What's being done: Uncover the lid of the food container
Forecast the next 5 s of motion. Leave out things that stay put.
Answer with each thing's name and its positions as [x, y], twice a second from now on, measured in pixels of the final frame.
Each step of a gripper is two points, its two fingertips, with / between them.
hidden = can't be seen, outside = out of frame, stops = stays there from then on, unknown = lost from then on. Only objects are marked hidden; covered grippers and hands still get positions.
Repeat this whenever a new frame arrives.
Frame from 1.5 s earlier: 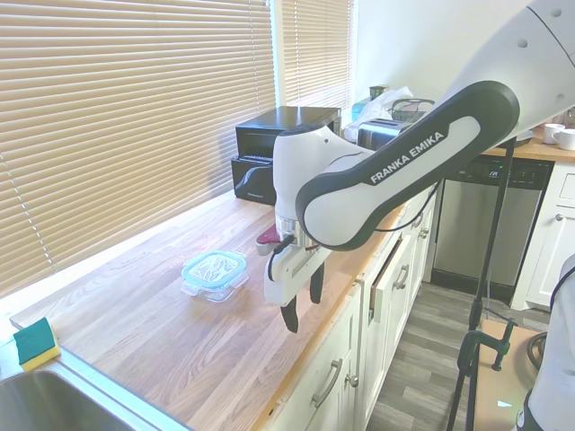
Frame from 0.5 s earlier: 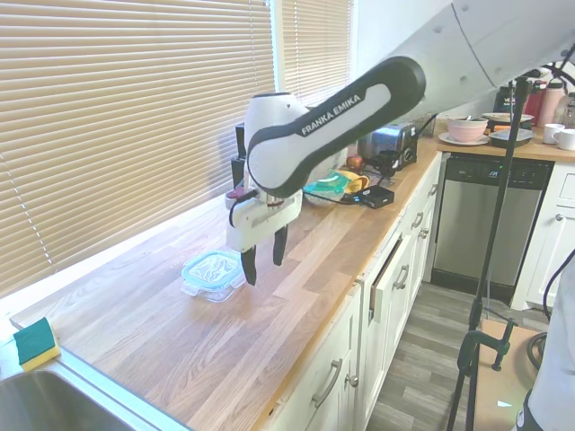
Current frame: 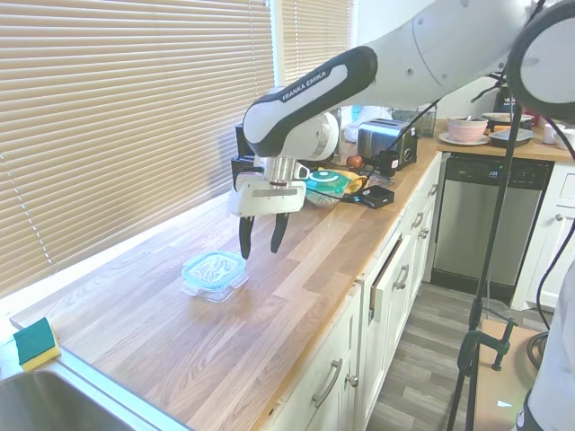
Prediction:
gripper: [273, 251]/[247, 256] [262, 248]/[236, 246] [253, 257]/[230, 252] [241, 262]/[219, 256] [236, 258]/[214, 251] [239, 258]/[221, 249] [236, 258]/[227, 253] [232, 252]/[230, 251] [225, 240]/[225, 240] [210, 218]/[210, 218] [213, 211]/[213, 211]

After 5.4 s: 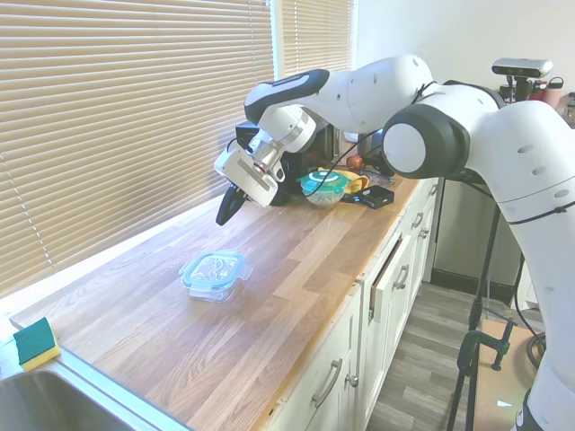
clear lid with blue rim: [214, 270] [214, 270] [214, 270] [214, 270] [214, 270] [214, 270] [211, 267] [205, 261] [194, 255] [184, 268] [184, 292]
gripper: [221, 224]/[221, 224] [236, 247]/[229, 243] [241, 258]/[226, 251] [238, 263]/[217, 252] [238, 259]/[217, 249] [232, 259]/[218, 252] [226, 251]/[223, 249] [215, 232]/[215, 232] [190, 218]/[190, 218] [174, 237]/[174, 237] [172, 259]/[172, 259]

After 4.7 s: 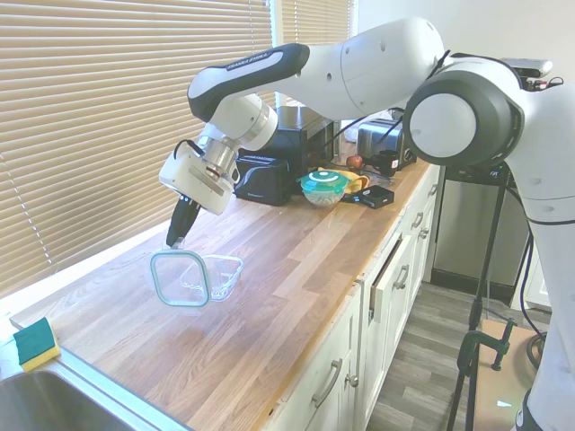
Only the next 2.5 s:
clear lid with blue rim: [180, 278] [188, 304] [197, 329] [207, 350] [214, 358] [215, 358]
gripper: [174, 246]/[174, 246] [171, 275]/[171, 275] [187, 333]/[187, 333] [202, 367]/[202, 367] [208, 383]/[208, 383] [207, 379]/[205, 387]

